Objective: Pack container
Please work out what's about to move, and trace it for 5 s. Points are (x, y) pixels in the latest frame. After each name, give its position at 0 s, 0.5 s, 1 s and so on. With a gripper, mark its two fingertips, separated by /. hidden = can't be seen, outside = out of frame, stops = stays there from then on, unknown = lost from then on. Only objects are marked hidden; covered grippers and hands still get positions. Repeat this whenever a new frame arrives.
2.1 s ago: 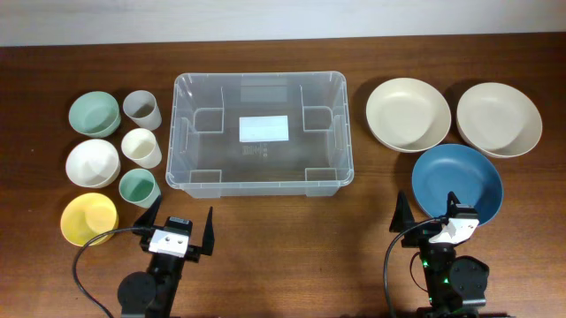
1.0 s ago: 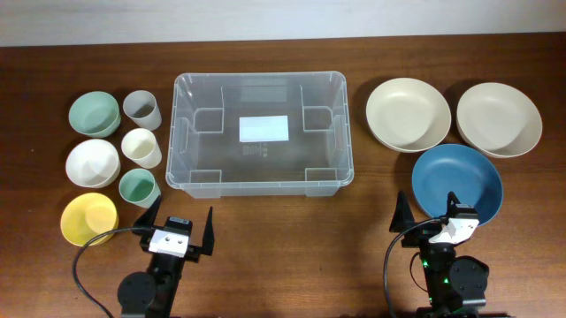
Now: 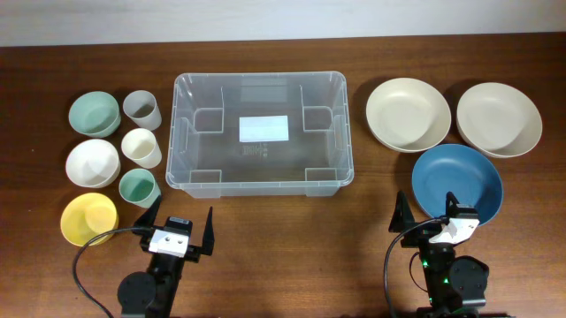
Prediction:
robot's right gripper: (401, 192)/(444, 194) (394, 192)/(435, 191) (431, 189)/(476, 205) (433, 199)/(478, 226) (490, 216)/(516, 262) (475, 205)/(501, 242) (480, 203)/(501, 234) (473, 203)/(492, 234) (474, 200)/(492, 229) (464, 194)/(484, 222) (470, 211)/(476, 220)

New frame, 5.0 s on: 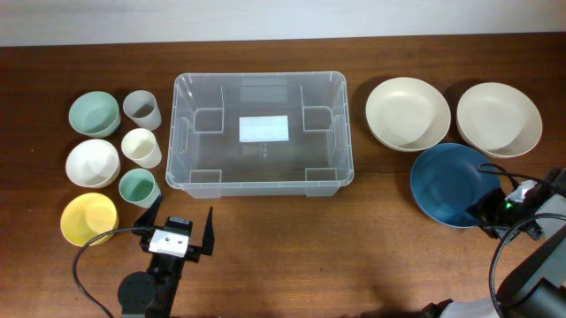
large blue bowl: (455, 185) (464, 181) (473, 176) (481, 172) (383, 127) (290, 96) (240, 101) (238, 121) (237, 131) (236, 140) (235, 143)
robot's right gripper: (470, 211)/(476, 220) (470, 225)/(470, 226) (462, 234)/(462, 234) (499, 216)/(499, 216) (456, 153)/(456, 153) (316, 114)/(316, 114) (278, 120)/(278, 120) (270, 139)/(271, 140) (266, 143)/(276, 147) (271, 130)/(291, 137) (426, 49)/(464, 82)

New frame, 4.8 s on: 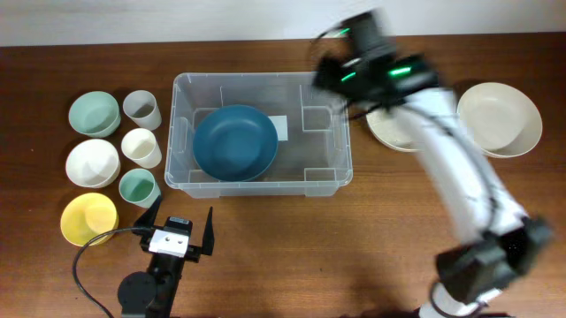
large cream bowl: (408, 114) (408, 114) (408, 114) (408, 114) (408, 114) (394, 112) (412, 65) (380, 41) (255, 94) (231, 120) (233, 134)
robot's right gripper: (330, 69)/(369, 87) (428, 84)/(460, 117) (406, 114)/(429, 146) (402, 124)/(423, 156) (404, 126)/(421, 153) (408, 141)/(412, 147) (417, 109)/(417, 109) (397, 35)/(397, 35) (276, 103)/(276, 103) (273, 126)/(273, 126) (270, 134)/(271, 134)

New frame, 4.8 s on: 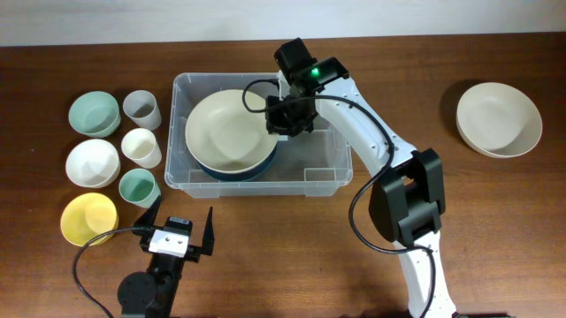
large cream bowl: (499, 120) (499, 120) (499, 120) (499, 120) (499, 120) (499, 120) (499, 120) (499, 120) (499, 120) (488, 122) (480, 115)
robot's right gripper: (270, 132)/(271, 132) (268, 134)/(271, 135) (264, 135)/(265, 135) (250, 133)/(276, 138) (260, 126)/(293, 130) (451, 42)/(496, 77) (521, 121)/(544, 163) (498, 137)/(518, 174) (489, 142)/(509, 177) (486, 145)/(504, 175) (495, 156)/(495, 156)

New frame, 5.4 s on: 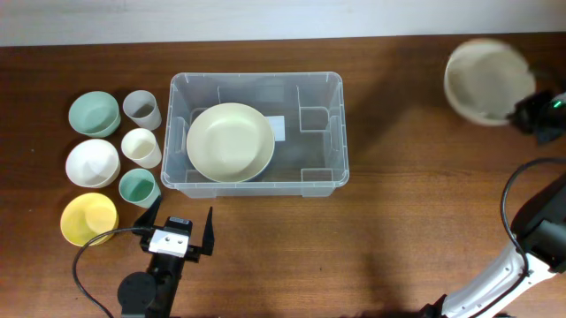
large cream bowl: (490, 81) (370, 55) (240, 113) (234, 133) (232, 140) (235, 141) (242, 142) stops
robot's right gripper: (509, 111)/(509, 111) (373, 70)/(373, 70) (280, 114)/(280, 114) (271, 131)/(271, 131) (266, 133)/(269, 133) (255, 138)/(274, 140) (252, 118)/(285, 120) (328, 49)/(371, 57) (473, 38)/(510, 67) (466, 117)/(504, 143) (468, 123)/(507, 148)

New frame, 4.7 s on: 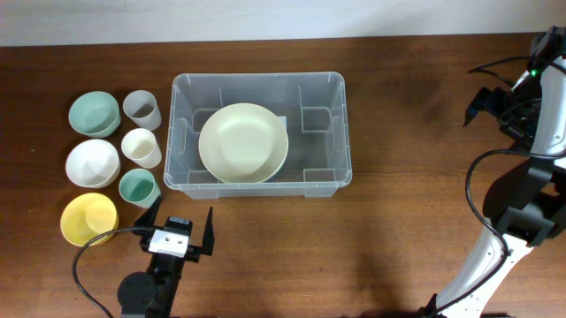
small white bowl: (93, 163) (93, 163) (93, 163) (93, 163) (93, 163) (93, 163) (93, 163) (93, 163) (93, 163) (73, 163) (50, 144)
robot's left gripper: (160, 198)/(209, 209) (160, 198)/(209, 209) (160, 198)/(209, 208) (106, 186)/(167, 183) (46, 93)/(111, 92) (42, 99)/(95, 83) (34, 167)/(73, 139) (58, 186)/(95, 160) (67, 194)/(90, 176) (66, 187)/(66, 187) (24, 173)/(24, 173)

